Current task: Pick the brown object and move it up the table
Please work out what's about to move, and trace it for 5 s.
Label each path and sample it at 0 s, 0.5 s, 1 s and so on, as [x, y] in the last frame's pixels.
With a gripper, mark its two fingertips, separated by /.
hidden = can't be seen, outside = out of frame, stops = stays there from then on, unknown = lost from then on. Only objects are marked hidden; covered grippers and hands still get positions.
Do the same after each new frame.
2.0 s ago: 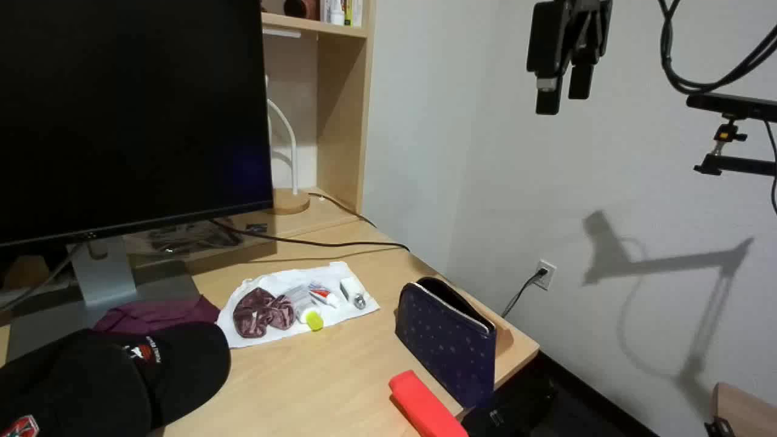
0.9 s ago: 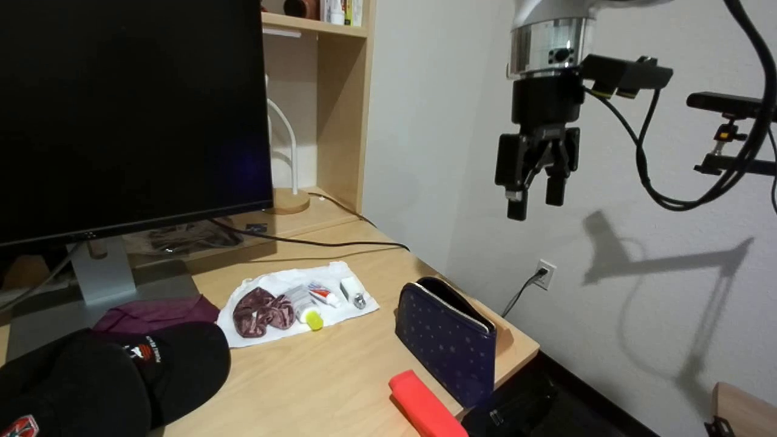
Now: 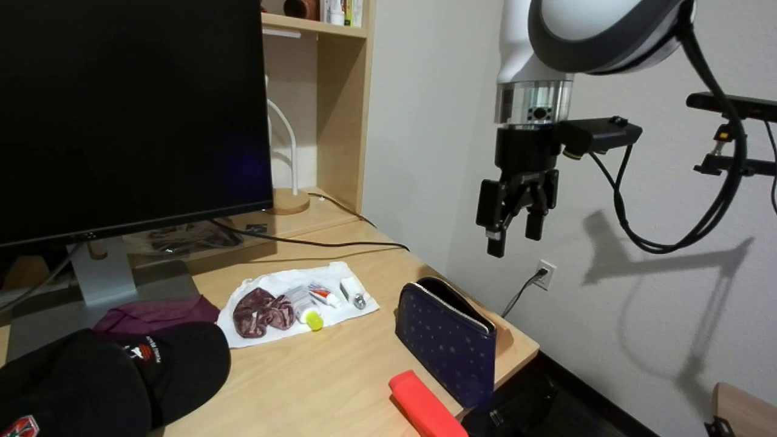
brown triangular glasses case: [467, 316] [467, 316] [467, 316] [467, 316] [467, 315] [466, 307] [474, 284] [453, 231] [437, 204] [425, 191] [412, 177]
gripper: [533, 239]/[497, 255] [516, 287]/[482, 301] [497, 315]/[467, 331] [493, 331]/[466, 351] [490, 334]/[470, 351] [490, 334]/[476, 346] [503, 303]/[492, 312] [480, 250]/[468, 255] [466, 234]/[454, 238] [448, 213]/[435, 216] [429, 198]/[415, 201]

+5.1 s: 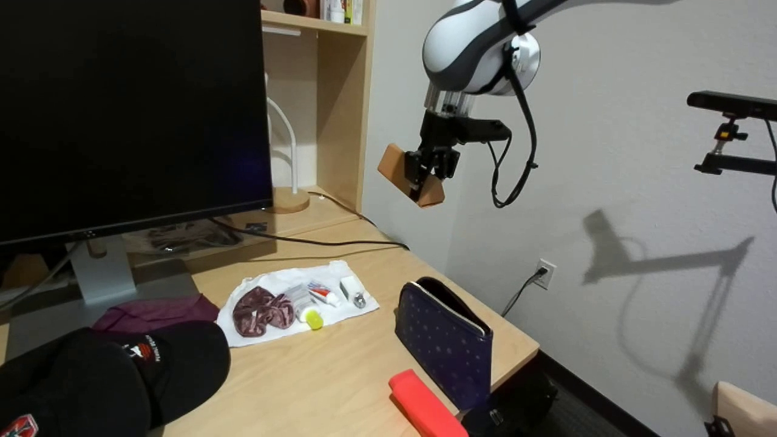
brown triangular glasses case: [410, 175] [401, 191] [391, 208] [374, 205] [357, 202] [357, 205] [357, 210] [347, 224] [347, 222] [341, 214] [350, 226]
gripper: [429, 198]/[415, 201] [428, 210]/[409, 211] [403, 223]/[382, 222] [394, 232]/[373, 229] [362, 218]/[342, 212] [364, 223]/[345, 216] [359, 227]/[344, 219] [343, 242]/[329, 233] [340, 238]/[328, 228] [340, 228]/[328, 217] [345, 242]/[333, 232]

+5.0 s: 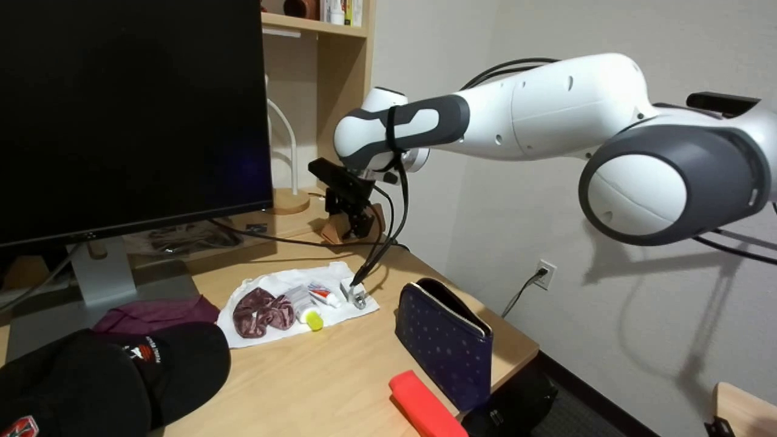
gripper: [345, 242]/[333, 232] [349, 250]/[337, 240] [349, 251]/[336, 238] [351, 247]/[331, 227] [348, 254]/[328, 235] [346, 257]/[332, 243] [342, 258]/[329, 244] [344, 259]/[328, 241] [339, 244]/[321, 222] [350, 201]/[328, 181] [369, 169]/[340, 153]

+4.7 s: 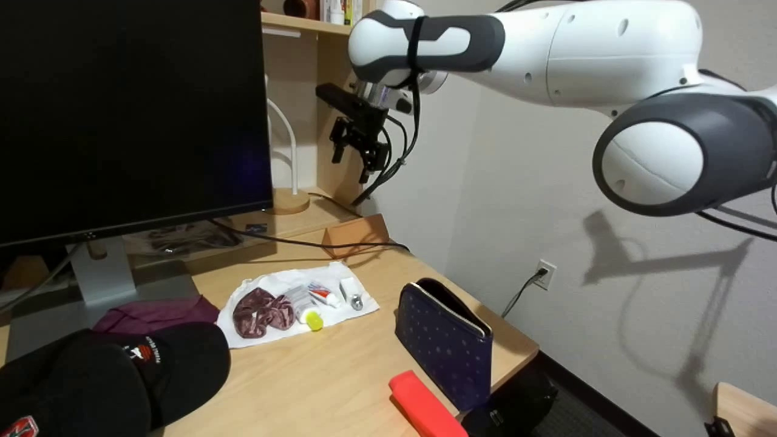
gripper: [362, 183]/[338, 164] [363, 161]/[328, 145] [351, 169]/[307, 157] [350, 174]/[304, 163] [353, 173]/[308, 163] [388, 168]/[348, 159] [402, 174]/[359, 169] [399, 173]/[355, 168] [398, 174]/[354, 171] [403, 202]/[364, 207] [409, 183]/[371, 189]

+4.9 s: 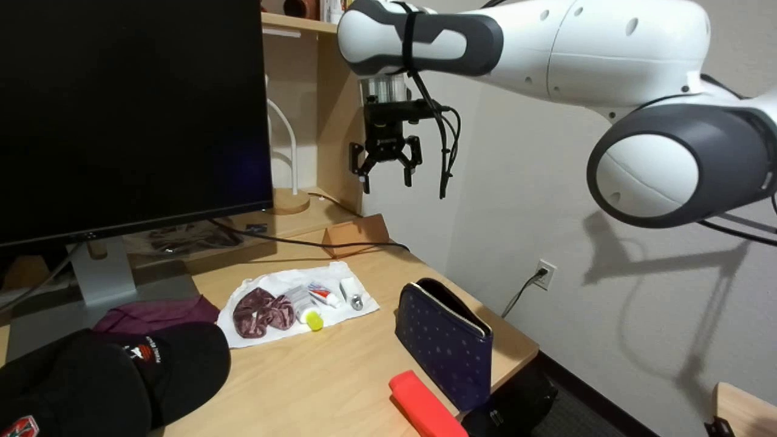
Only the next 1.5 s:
gripper: [408, 186]/[370, 193] [410, 177]/[372, 184] [410, 167]/[372, 171] [424, 169]/[384, 176]

